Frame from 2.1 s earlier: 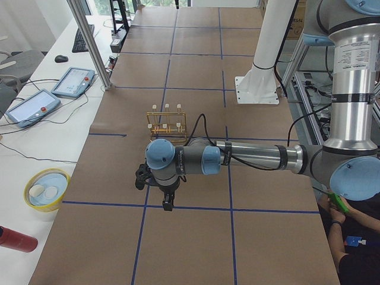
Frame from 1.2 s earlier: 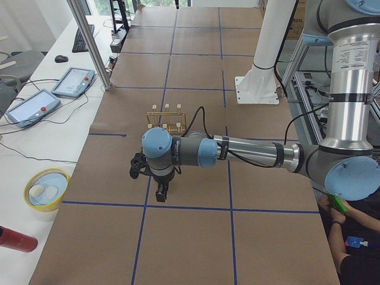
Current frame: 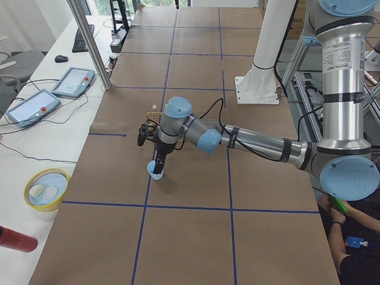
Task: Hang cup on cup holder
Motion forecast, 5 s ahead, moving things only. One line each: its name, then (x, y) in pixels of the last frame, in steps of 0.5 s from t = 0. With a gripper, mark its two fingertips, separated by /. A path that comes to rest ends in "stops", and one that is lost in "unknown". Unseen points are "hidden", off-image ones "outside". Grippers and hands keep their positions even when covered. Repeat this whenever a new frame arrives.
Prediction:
robot's left gripper: (156, 173)/(159, 156) (165, 168)/(165, 153) (173, 166)/(170, 151) (174, 173)/(169, 158) (169, 172)/(164, 157) (167, 175)/(162, 159) (166, 174)/(161, 159) (164, 176)/(160, 161) (163, 177)/(158, 162) (163, 180)/(159, 165) (161, 181)/(156, 166)

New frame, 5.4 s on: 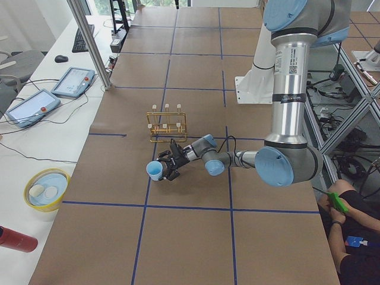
light blue cup: (155, 170) (155, 171) (154, 170) (153, 165) (150, 151) (150, 131) (153, 121) (161, 121) (168, 121) (175, 121) (180, 120)
robot's left gripper: (158, 180)/(153, 165) (156, 182)/(151, 168) (155, 184)/(149, 171) (148, 178)/(145, 168) (150, 161)/(147, 149) (148, 135)/(146, 121) (151, 124)/(147, 111) (158, 120)/(152, 112) (168, 118)/(161, 115) (174, 117)/(168, 119) (179, 118)/(175, 125)

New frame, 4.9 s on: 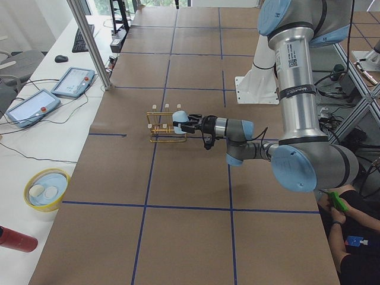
robot's left gripper: (177, 118)/(173, 123) (179, 115)/(176, 124) (177, 113)/(175, 123) (177, 112)/(175, 121) (177, 111)/(176, 121) (176, 112)/(175, 121) (173, 111)/(171, 120) (172, 113)/(170, 121) (172, 114)/(170, 122) (172, 110)/(169, 122) (171, 105)/(167, 117)

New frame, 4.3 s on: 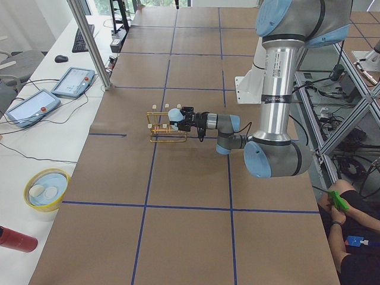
light blue cup: (176, 118) (176, 122) (177, 127) (177, 129) (177, 129) (177, 129) hidden hidden hidden hidden hidden
robot's left gripper: (172, 112)/(169, 122) (171, 108)/(168, 121) (171, 103)/(166, 113) (175, 110)/(168, 113) (175, 116)/(167, 109) (172, 124)/(165, 111) (162, 140)/(155, 122) (154, 160)/(148, 141) (148, 178)/(145, 158) (151, 198)/(152, 178) (161, 213)/(167, 192)

